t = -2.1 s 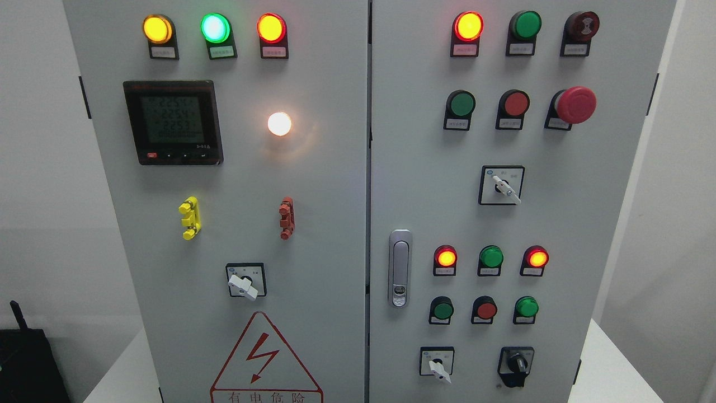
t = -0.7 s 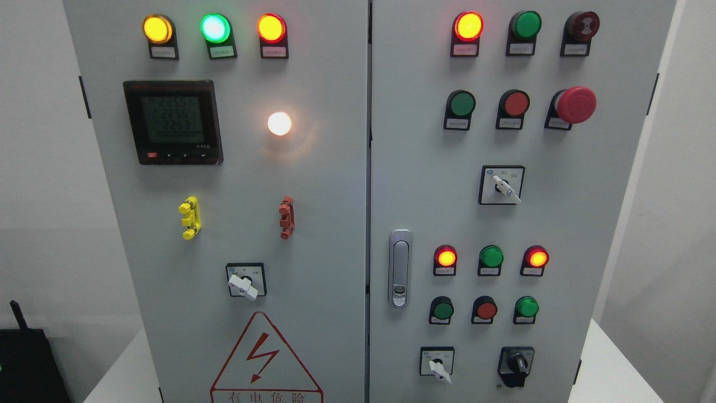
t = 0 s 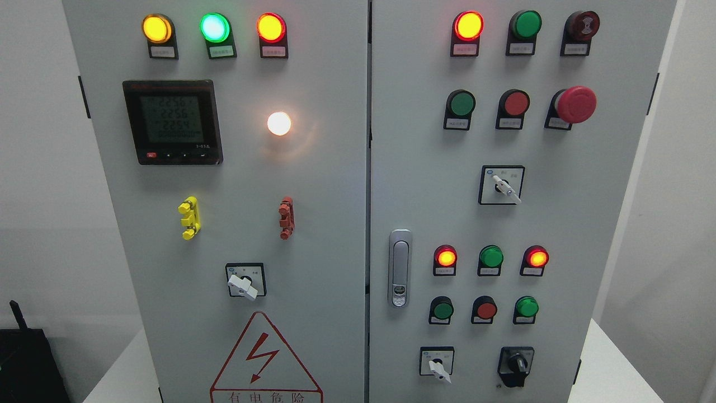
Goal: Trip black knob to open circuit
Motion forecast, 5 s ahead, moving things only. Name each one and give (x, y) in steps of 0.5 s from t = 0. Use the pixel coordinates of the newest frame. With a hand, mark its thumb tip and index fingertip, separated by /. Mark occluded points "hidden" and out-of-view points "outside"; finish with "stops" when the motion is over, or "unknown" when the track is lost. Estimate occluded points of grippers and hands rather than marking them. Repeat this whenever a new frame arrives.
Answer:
robot hand: outside (530, 402)/(545, 396) (527, 402)/(540, 384) (525, 402)/(538, 382) (517, 402)/(530, 380) (513, 402)/(526, 380) (512, 402)/(525, 380) (510, 402)/(523, 380) stops

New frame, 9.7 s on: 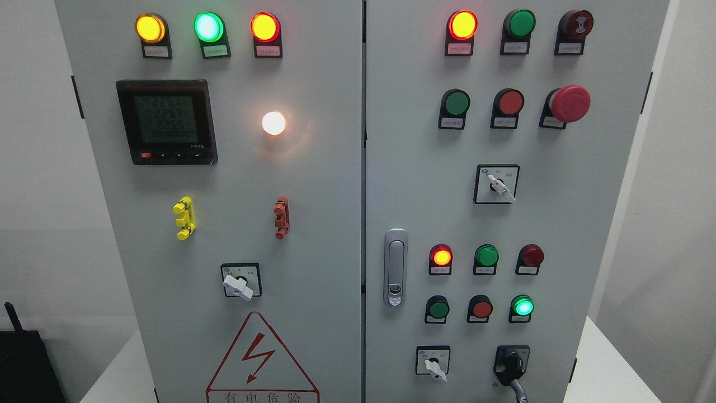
robot hand: (499, 402)/(514, 382) (501, 402)/(516, 382) (504, 402)/(519, 381) (509, 402)/(523, 378) (514, 402)/(526, 376) (516, 402)/(527, 376) (518, 402)/(529, 378) (525, 402)/(536, 384) (534, 402)/(547, 400) outside outside

